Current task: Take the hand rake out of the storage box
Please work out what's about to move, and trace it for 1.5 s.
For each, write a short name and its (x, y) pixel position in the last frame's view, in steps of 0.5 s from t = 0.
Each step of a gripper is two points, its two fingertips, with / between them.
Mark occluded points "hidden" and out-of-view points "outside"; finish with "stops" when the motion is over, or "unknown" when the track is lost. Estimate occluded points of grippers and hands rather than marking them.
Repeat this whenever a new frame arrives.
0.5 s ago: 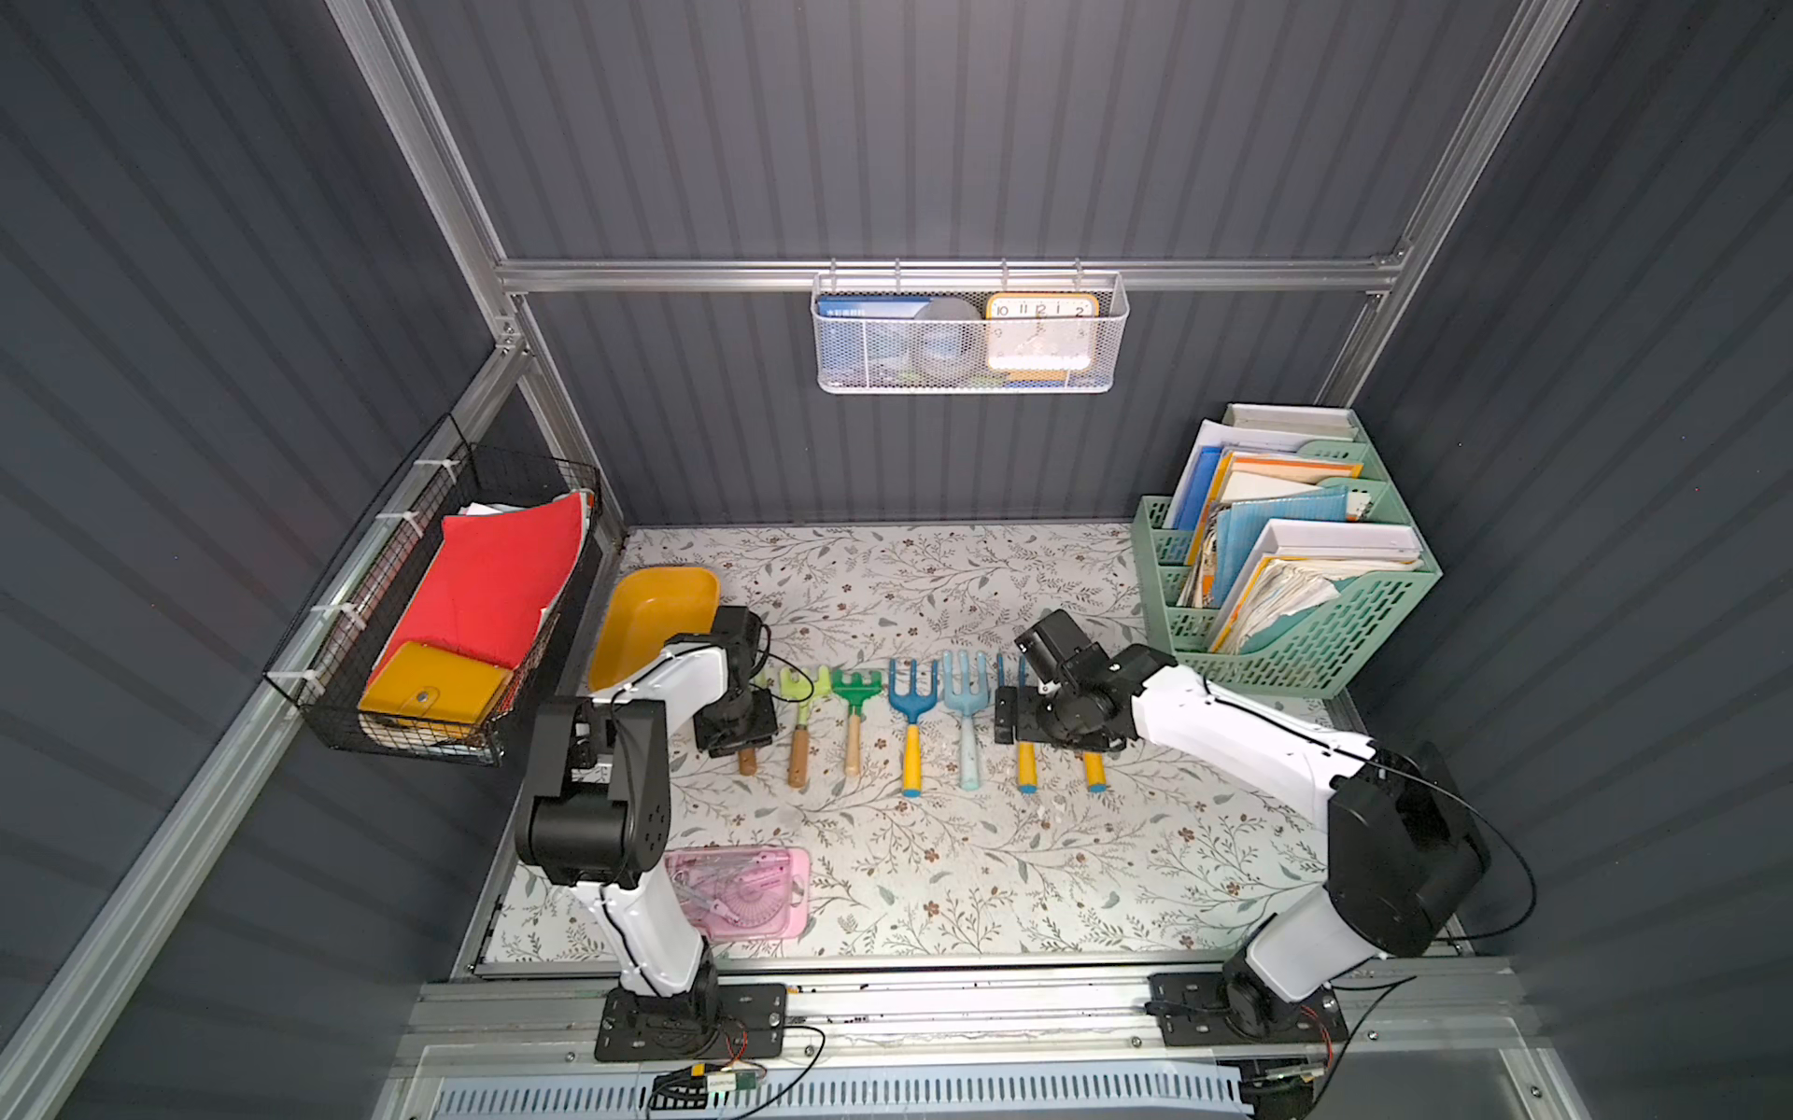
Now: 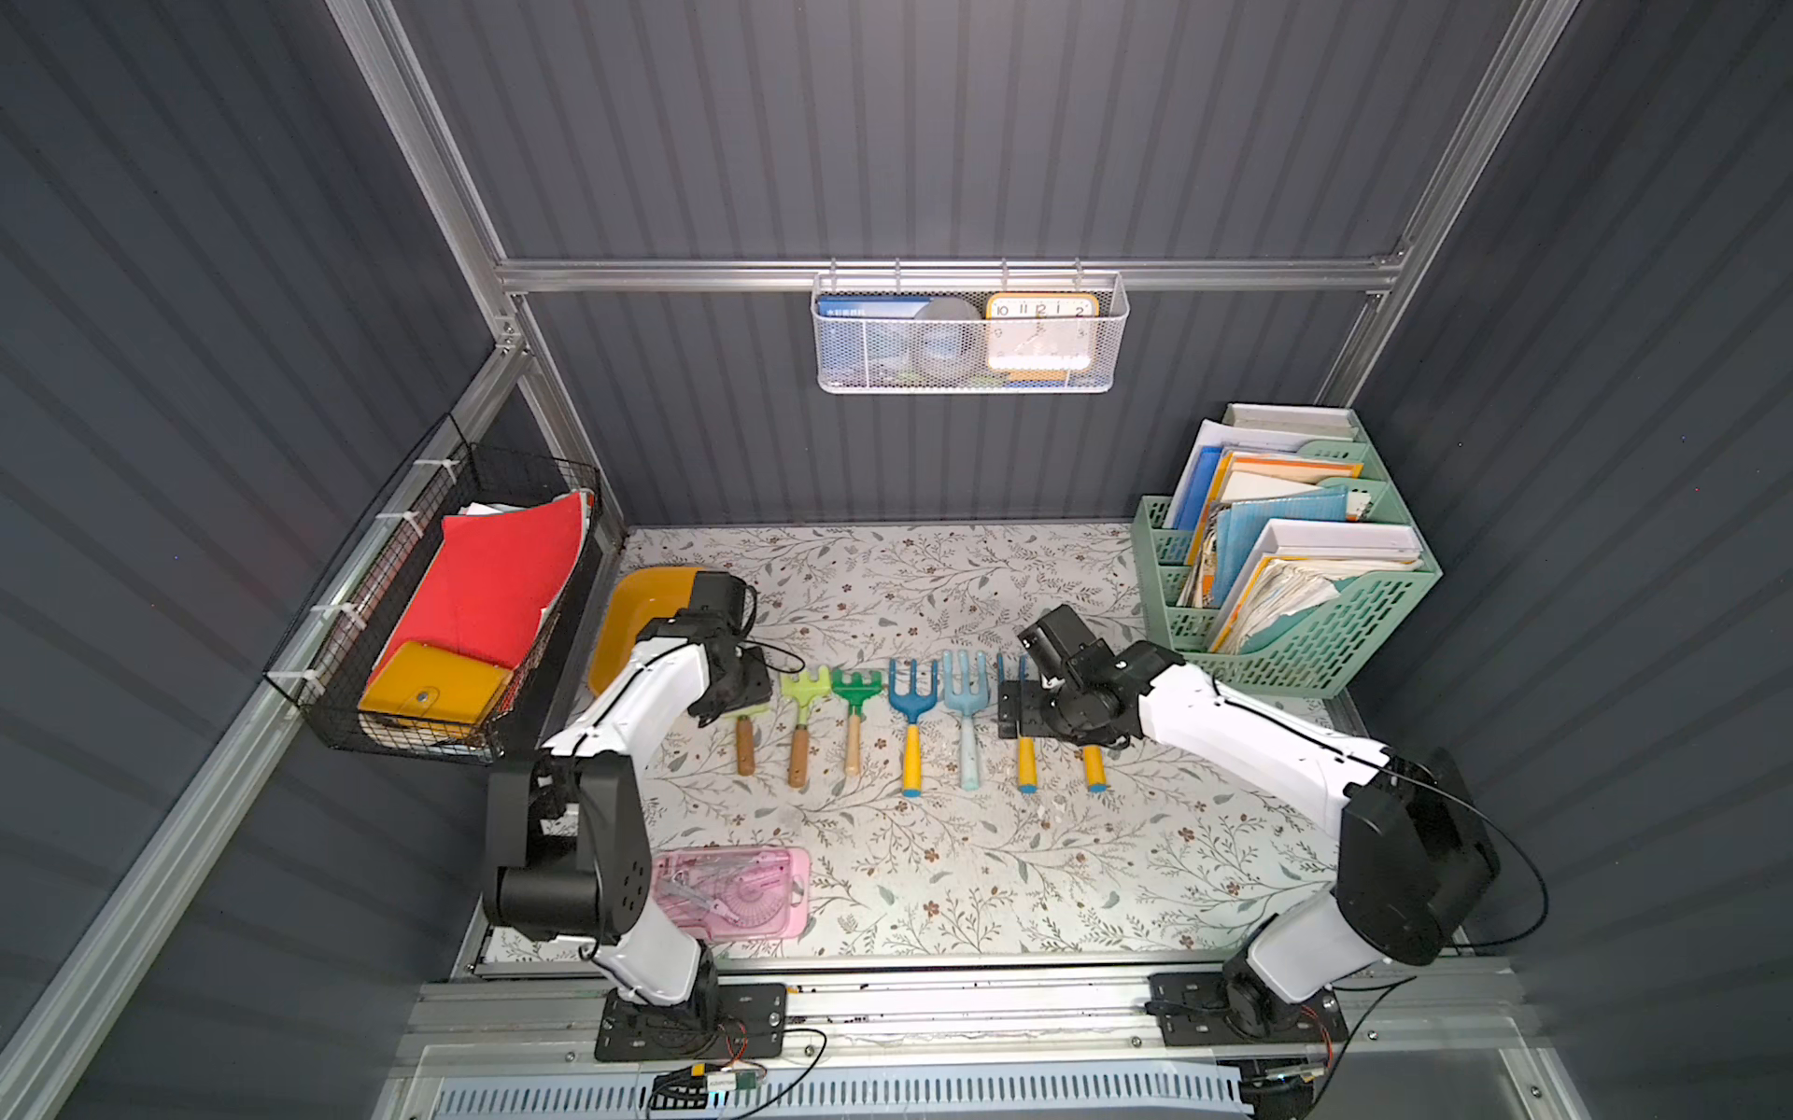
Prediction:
left gripper: (726, 714)/(762, 706) (769, 647)/(760, 617) (768, 673)/(758, 640) (758, 695)/(746, 660)
right gripper: (1003, 734)/(1006, 689) (1074, 702)/(1076, 658) (1133, 694)/(1139, 654) (1142, 703)/(1151, 667)

